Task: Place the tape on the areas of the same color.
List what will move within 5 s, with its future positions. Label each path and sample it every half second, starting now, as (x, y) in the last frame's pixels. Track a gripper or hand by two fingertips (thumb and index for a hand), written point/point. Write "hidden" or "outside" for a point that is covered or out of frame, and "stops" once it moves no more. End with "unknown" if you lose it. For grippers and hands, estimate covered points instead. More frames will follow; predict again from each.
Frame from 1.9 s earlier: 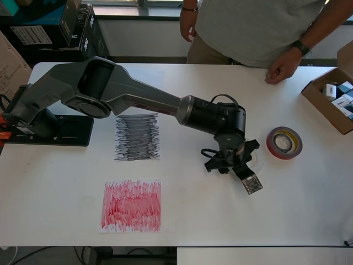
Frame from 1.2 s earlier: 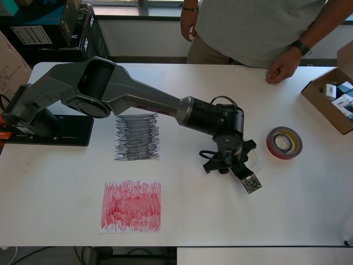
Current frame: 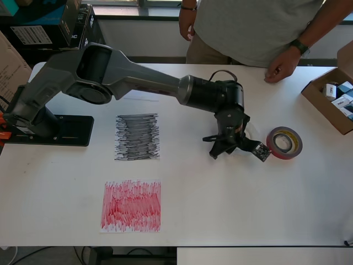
white tape roll: (243, 137) (210, 104) (177, 72) (150, 70) (139, 73) (140, 79) (141, 82) stops
small black tape roll: (283, 143) (283, 143) (283, 143) (283, 143) (283, 143) (283, 143) (285, 141) (287, 137) (246, 153) (193, 178) (141, 202)
hand on the left: (192, 35)/(190, 41) (194, 35)/(192, 40) (195, 34)/(194, 40) (197, 33)/(195, 38) (196, 33)/(194, 39) (194, 33)/(192, 39) (194, 28)/(193, 34) (195, 24)/(193, 29) (192, 23)/(190, 29) (188, 24)/(186, 29) (184, 24)/(182, 30)
hand on the right: (266, 75)/(265, 80) (268, 75)/(266, 80) (269, 75)/(268, 79) (269, 76)/(267, 80) (269, 76)/(267, 81) (269, 79)/(268, 84) (279, 103)/(279, 110) (288, 124)/(290, 133) (274, 106)/(275, 114) (256, 88)/(258, 94) (239, 70)/(241, 75)
robot's right gripper: (232, 146)/(229, 150) (219, 96)/(219, 100) (186, 76)/(189, 79) (159, 70)/(163, 72) (149, 77)/(152, 79) (150, 83)/(153, 85) (149, 81)/(152, 84) (149, 81)/(153, 84) (151, 74)/(155, 77) (153, 53)/(157, 56) (173, 55)/(174, 60)

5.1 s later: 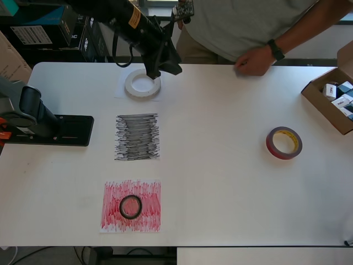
red tape roll: (284, 143) (284, 143) (284, 143) (284, 143) (284, 143) (282, 141) (263, 130) (218, 105) (209, 100) (209, 100) (205, 99)
hand on the left: (183, 24)/(181, 30) (189, 32)/(187, 38) (192, 36)/(190, 43) (195, 39)/(193, 45) (196, 39)/(193, 45) (195, 35)/(192, 41) (194, 31)/(192, 36) (194, 25)/(192, 31) (189, 31)/(186, 38) (180, 44)/(179, 51) (199, 85)/(205, 90)
hand on the right: (236, 67)/(238, 71) (251, 71)/(252, 78) (255, 71)/(257, 78) (259, 70)/(260, 76) (262, 77)/(264, 82) (269, 106)/(271, 112) (260, 109)/(260, 116) (229, 72)/(222, 82) (242, 61)/(239, 69) (265, 56)/(267, 62) (275, 38)/(274, 44)
robot's right gripper: (177, 62)/(178, 68) (178, 94)/(177, 101) (177, 102)/(175, 109) (157, 133)/(152, 141) (129, 181)/(123, 189) (124, 197)/(120, 205) (132, 199)/(130, 207) (134, 200)/(133, 210) (132, 190)/(132, 198) (131, 191)/(131, 200) (131, 195)/(131, 204)

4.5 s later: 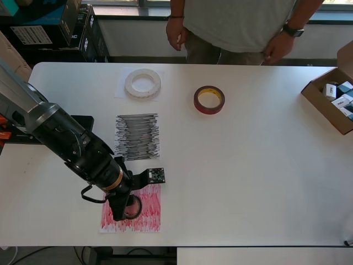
small black tape roll: (131, 207) (131, 207) (128, 207) (128, 207) (127, 210) (126, 213) (126, 213) (126, 213) (125, 212) (128, 217) (140, 208)
red tape roll: (209, 100) (205, 99) (136, 86) stops
hand on the left: (180, 44)/(179, 51) (199, 85)/(205, 90) (153, 74)/(141, 81) (165, 15)/(161, 18) (160, 18)/(157, 22) (156, 21)/(155, 26) (164, 20)/(162, 25) (174, 24)/(172, 29) (180, 25)/(178, 30) (180, 24)/(178, 28) (182, 25)/(180, 31)
hand on the right: (265, 56)/(267, 62) (275, 38)/(274, 44) (270, 41)/(269, 47) (260, 45)/(261, 51) (252, 43)/(254, 49) (249, 40)/(251, 46) (240, 48)/(243, 55) (261, 55)/(264, 60) (270, 61)/(273, 65) (265, 66)/(268, 71) (264, 66)/(268, 71)
robot's right gripper: (131, 191)/(131, 200) (131, 195)/(131, 204) (132, 193)/(133, 202) (132, 193)/(133, 202) (129, 197)/(130, 206) (127, 201)/(127, 210) (127, 198)/(127, 207) (127, 194)/(127, 203) (125, 193)/(126, 202) (127, 200)/(127, 203) (142, 204)/(142, 207)

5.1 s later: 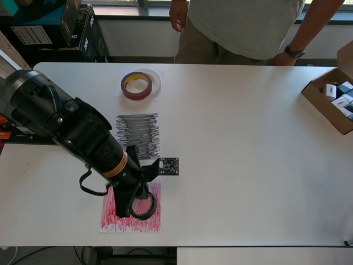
small black tape roll: (143, 206) (150, 161) (153, 146) (152, 141) (156, 129) (152, 126) (144, 129) (138, 132) (135, 135) (132, 136) (132, 136)
hand on the left: (183, 26)/(180, 31) (180, 23)/(178, 28) (167, 18)/(164, 23) (170, 24)/(170, 28) (209, 41)/(211, 43) outside outside outside outside outside outside
hand on the right: (265, 66)/(268, 71) (264, 62)/(267, 67) (259, 43)/(261, 48) (251, 22)/(252, 27) outside (286, 33)/(292, 38) outside outside outside outside outside
robot's right gripper: (145, 192)/(145, 194) (150, 146)/(151, 148) (152, 133)/(153, 135) (150, 135)/(151, 137) (153, 121)/(154, 122) (151, 113)/(151, 115) (144, 118)/(145, 120) (134, 123)/(135, 124) (134, 124)/(135, 126) (131, 123)/(134, 127) (148, 109)/(151, 113)

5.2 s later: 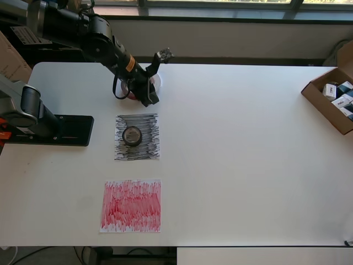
red tape roll: (136, 86) (136, 86) (136, 86) (136, 86) (136, 86) (136, 86) (139, 85) (146, 82) (150, 97) (143, 142) (123, 180)
robot's right gripper: (153, 95)/(155, 99) (146, 87)/(148, 91) (142, 87)/(145, 92) (142, 87)/(145, 92) (142, 90)/(145, 96) (142, 91)/(145, 97) (142, 94)/(143, 96) (146, 86)/(147, 88) (154, 107)/(155, 110) (142, 155)/(142, 159) (113, 198)/(112, 202)

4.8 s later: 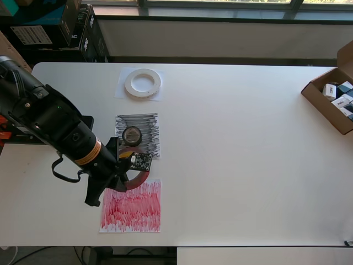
red tape roll: (130, 168) (118, 194) (128, 208) (133, 209) stops
robot's right gripper: (125, 183)/(124, 187) (116, 210)/(115, 214) (126, 225)/(125, 229) (130, 223)/(129, 227) (130, 219)/(129, 223) (131, 217)/(129, 225) (130, 215)/(128, 226) (130, 176)/(129, 186) (122, 99)/(121, 105) (80, 21)/(80, 21) (68, 37)/(68, 37)

